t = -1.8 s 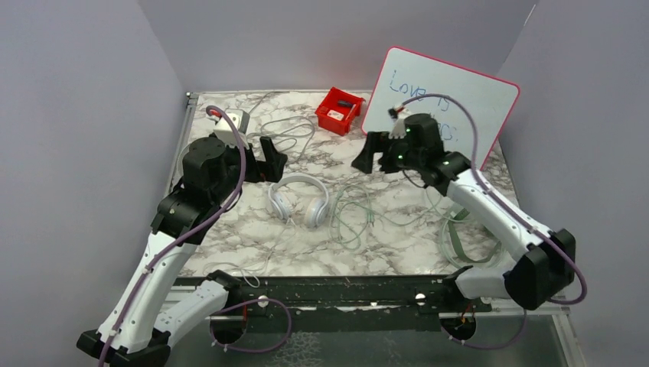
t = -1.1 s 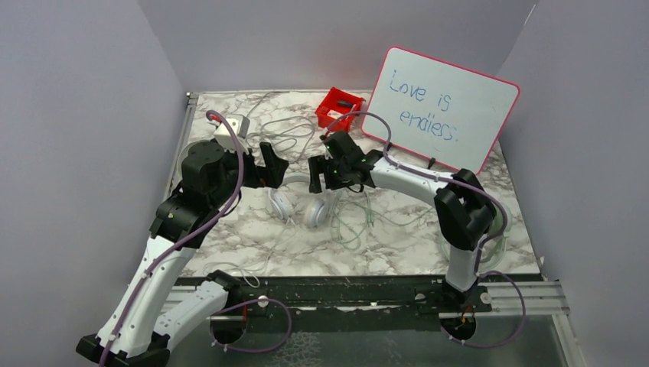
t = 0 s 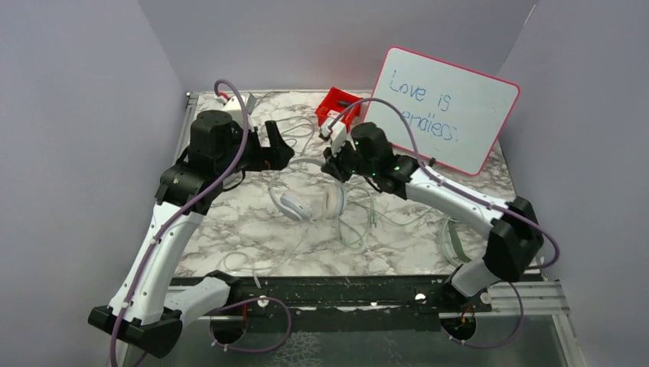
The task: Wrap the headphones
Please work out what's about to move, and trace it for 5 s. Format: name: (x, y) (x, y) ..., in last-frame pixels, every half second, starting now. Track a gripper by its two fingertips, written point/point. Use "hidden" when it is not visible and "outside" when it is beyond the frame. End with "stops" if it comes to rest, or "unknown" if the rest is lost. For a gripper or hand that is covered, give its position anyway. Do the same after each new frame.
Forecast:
white headphones with cable: (307, 193) (310, 189) (313, 186) (316, 182) (312, 168) (307, 154) (302, 140) (299, 142) (294, 131) (294, 134) (294, 137)
robot's left gripper: (266, 151)/(294, 152) (282, 160)/(300, 163) (287, 165)/(296, 167) (290, 167)/(295, 169) (285, 165)/(285, 165) (271, 141)/(271, 141) (269, 135)/(269, 135) (260, 140)/(261, 140) (263, 139)/(263, 139) (266, 145)/(266, 145) (264, 149)/(264, 149)
robot's right gripper: (322, 169)/(323, 167) (317, 154)/(318, 152) (317, 151)/(317, 149) (318, 152)/(318, 150) (312, 156)/(325, 134) (315, 173)/(327, 137) (286, 188)/(289, 152) (287, 202)/(297, 173) (308, 176)/(332, 150) (304, 200)/(314, 167) (272, 203)/(275, 172)

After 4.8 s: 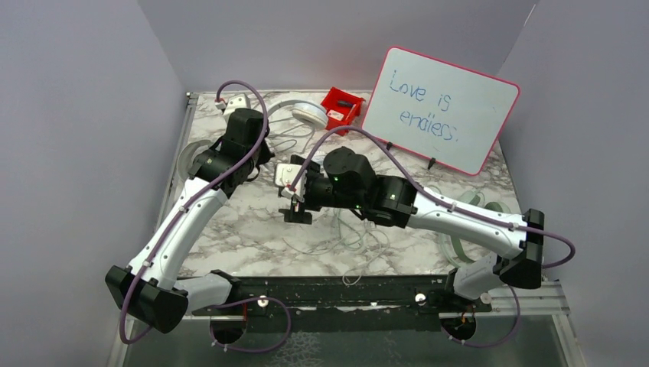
white headphones with cable: (295, 137) (293, 137) (292, 138) (292, 137) (294, 136) (295, 137) (296, 138) (289, 126) (278, 106) (266, 85) (264, 67)
robot's left gripper: (264, 149)/(264, 149) (263, 153)/(263, 152) (262, 155)/(262, 155) (263, 154)/(264, 154) (259, 152)/(266, 150) (258, 150)/(268, 148) (258, 154)/(264, 152) (265, 154)/(265, 153) (256, 154)/(257, 153) (234, 114)/(235, 113) (224, 81)/(224, 80)
robot's right gripper: (279, 209)/(283, 175) (266, 188)/(271, 166) (268, 176)/(273, 163) (269, 174)/(271, 166) (276, 173)/(277, 171) (282, 179)/(282, 178) (281, 180)/(281, 179) (281, 181)/(281, 179) (302, 193)/(319, 164) (357, 186)/(377, 176) (335, 181)/(349, 173)

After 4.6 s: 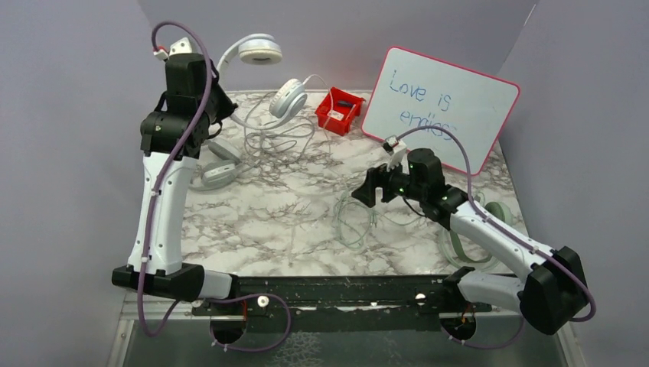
white headphones with cable: (264, 81) (264, 63) (266, 51) (241, 40) (211, 28) (214, 32) (258, 53) (279, 60) (284, 62) stops
robot's left gripper: (229, 101)/(229, 101) (226, 78)/(226, 78) (233, 66)/(234, 65) (181, 40)/(182, 39) (82, 42)/(83, 41) (198, 61)/(199, 61) (226, 72)/(227, 71) (250, 79)/(250, 79) (256, 79)/(257, 79) (259, 81)/(260, 81) (261, 82)/(262, 81)
robot's right gripper: (352, 193)/(371, 182) (329, 179)/(340, 173) (324, 160)/(325, 159) (376, 185)/(376, 185) (407, 180)/(408, 181) (383, 177)/(388, 176) (346, 170)/(355, 151) (333, 177)/(337, 153) (337, 169)/(344, 151) (356, 162)/(370, 150) (376, 163)/(391, 154)

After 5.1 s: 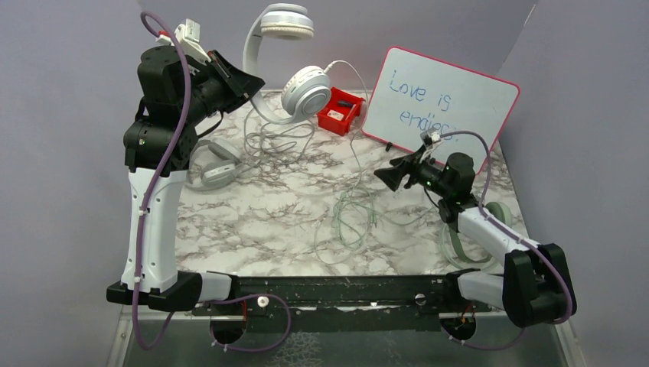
white headphones with cable: (288, 64) (289, 64) (295, 70) (309, 115) (321, 163) (327, 185) (345, 207) (365, 219) (370, 221) (368, 217) (364, 197)
robot's left gripper: (261, 81)/(262, 80) (263, 82)/(264, 82) (269, 80)/(270, 79) (309, 126)/(309, 126) (292, 159)/(293, 159) (294, 174)/(294, 174) (321, 192)/(321, 193) (342, 204)/(343, 205) (348, 203)/(349, 204) (345, 194)/(345, 195) (341, 175)/(341, 175)
robot's right gripper: (375, 171)/(389, 161) (351, 200)/(356, 180) (351, 182)/(353, 177) (359, 151)/(360, 150) (385, 109)/(385, 108) (385, 79)/(386, 78) (365, 73)/(365, 72) (356, 57)/(357, 56) (345, 69)/(345, 68) (346, 91)/(346, 90) (345, 122)/(345, 122)

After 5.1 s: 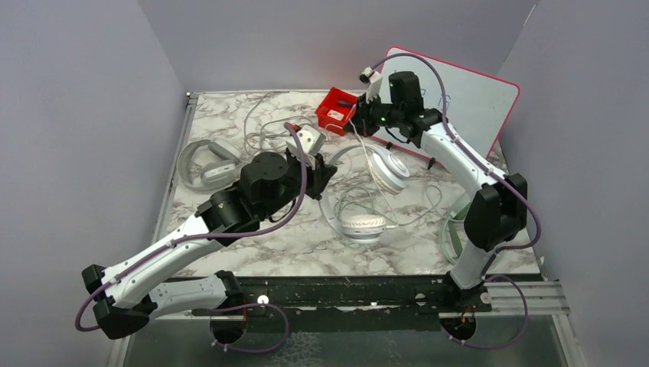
white headphones with cable: (363, 193) (359, 151) (355, 125) (353, 113) (345, 93) (345, 83) (348, 79) (351, 85) (348, 85) (363, 151) (369, 190)
robot's left gripper: (336, 167)/(337, 168) (322, 133)/(323, 134) (322, 110)/(323, 110) (319, 99)/(320, 99) (310, 82)/(311, 82) (316, 77)/(317, 77) (308, 74)/(309, 74) (312, 84)/(313, 84) (312, 85)/(313, 85) (329, 127)/(329, 127) (336, 188)/(337, 188)
robot's right gripper: (344, 128)/(345, 128) (331, 148)/(331, 147) (326, 140)/(326, 139) (326, 135)/(327, 134) (326, 136)/(329, 130) (322, 141)/(325, 127) (328, 171)/(330, 156) (312, 171)/(308, 146) (291, 174)/(286, 158) (331, 91)/(332, 90) (358, 42)/(358, 42)

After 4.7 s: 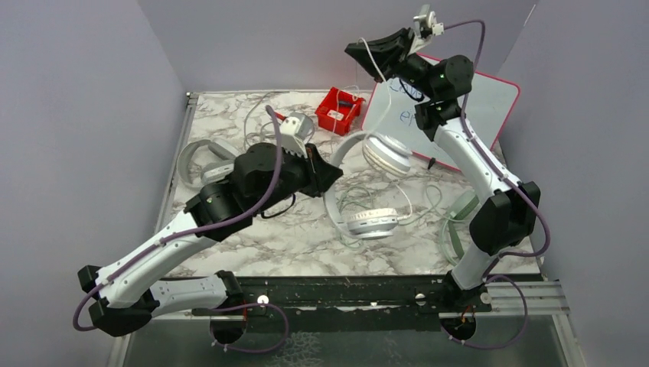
white headphones with cable: (369, 185) (370, 195) (366, 177) (358, 135) (350, 109) (344, 95) (336, 94) (327, 95) (322, 92) (318, 89) (316, 89)
robot's left gripper: (341, 170)/(341, 170) (343, 186)/(343, 186) (339, 170)/(340, 170) (317, 109)/(318, 109) (303, 92)/(304, 92) (296, 87)/(298, 87) (286, 86)/(287, 86) (278, 92)/(279, 92) (274, 94)/(275, 94) (272, 92)/(273, 92) (266, 87)/(267, 87)
robot's right gripper: (347, 47)/(348, 46) (347, 59)/(347, 59) (344, 92)/(344, 92) (336, 124)/(336, 124) (328, 150)/(328, 149) (329, 163)/(328, 163) (323, 170)/(323, 169) (322, 178)/(322, 178) (317, 197)/(317, 196) (321, 205)/(321, 205) (324, 220)/(323, 220)

